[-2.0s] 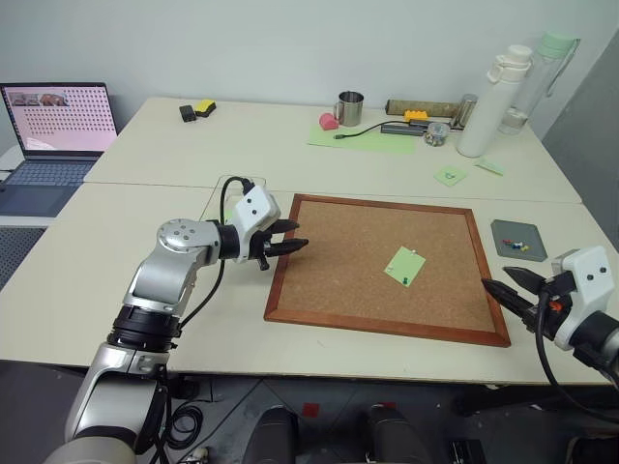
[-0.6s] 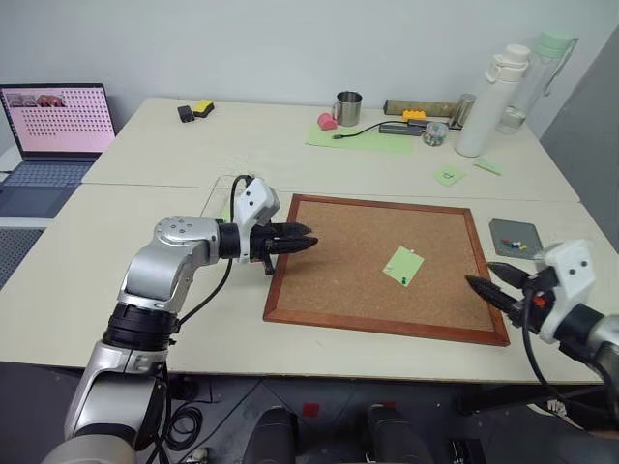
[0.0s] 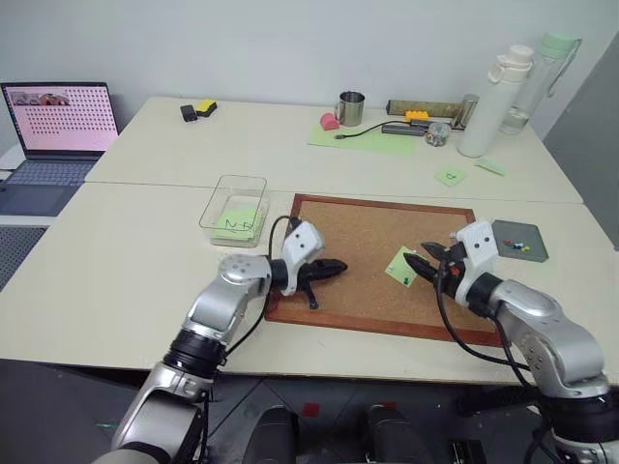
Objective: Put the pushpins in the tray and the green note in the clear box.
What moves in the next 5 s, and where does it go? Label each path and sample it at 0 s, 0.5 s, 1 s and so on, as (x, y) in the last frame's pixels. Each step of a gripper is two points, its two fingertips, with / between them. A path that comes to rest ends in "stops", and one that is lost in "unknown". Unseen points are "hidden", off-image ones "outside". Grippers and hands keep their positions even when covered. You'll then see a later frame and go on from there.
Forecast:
white pushpin: (413, 251) (413, 251) (411, 250) (409, 237) hidden hidden hidden hidden hidden (514, 236) (516, 237)
left gripper: (348, 267)/(345, 264) (349, 280)/(346, 277) (349, 282)/(346, 279) (350, 281)/(347, 278) (350, 281)/(347, 278) (345, 283)/(342, 280) stops
right gripper: (403, 254)/(421, 244) (399, 256)/(414, 249) (407, 250)/(411, 248) (407, 236)/(411, 234) (485, 214)/(488, 212) (497, 222)/(501, 220) (505, 218)/(510, 214) (509, 220)/(516, 214) (507, 227)/(520, 218) (397, 277)/(406, 265) (383, 280)/(393, 270)

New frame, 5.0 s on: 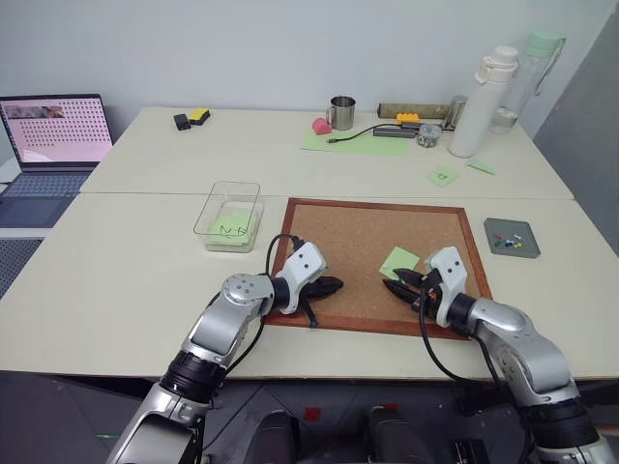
dark green pushpin: (399, 279) hidden hidden hidden hidden hidden (500, 235) hidden (502, 237) stops
right gripper: (383, 280)/(393, 270) (385, 279)/(395, 272) (413, 254)/(418, 250) (444, 227)/(448, 224) (494, 229)/(498, 225) (503, 224)/(510, 219) (509, 218)/(522, 211) (466, 208)/(479, 203) (372, 255)/(381, 247) (369, 263)/(378, 256) (374, 261)/(378, 258)

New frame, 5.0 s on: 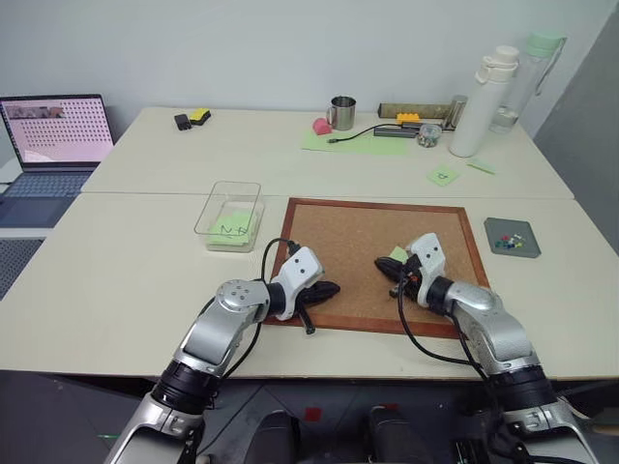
green note: (399, 264) (419, 236) (394, 234) (376, 237) (376, 238) (394, 238) (411, 239) (421, 245) (421, 246) (419, 243) (417, 240)
left gripper: (340, 288)/(338, 285) (357, 262)/(348, 255) (384, 242)/(372, 239) (391, 242)/(381, 240) (386, 245)/(382, 243) (401, 245)/(397, 243) (416, 245)/(412, 243) (424, 251)/(420, 249) (424, 253)/(420, 251) (423, 249)/(419, 247) (421, 246)/(417, 245)
right gripper: (374, 261)/(378, 258) (390, 253)/(391, 249) (368, 264)/(369, 259) (352, 273)/(352, 267) (350, 275)/(350, 268) (421, 250)/(424, 244) (491, 226)/(498, 219) (514, 219)/(525, 214) (509, 219)/(523, 215) stops

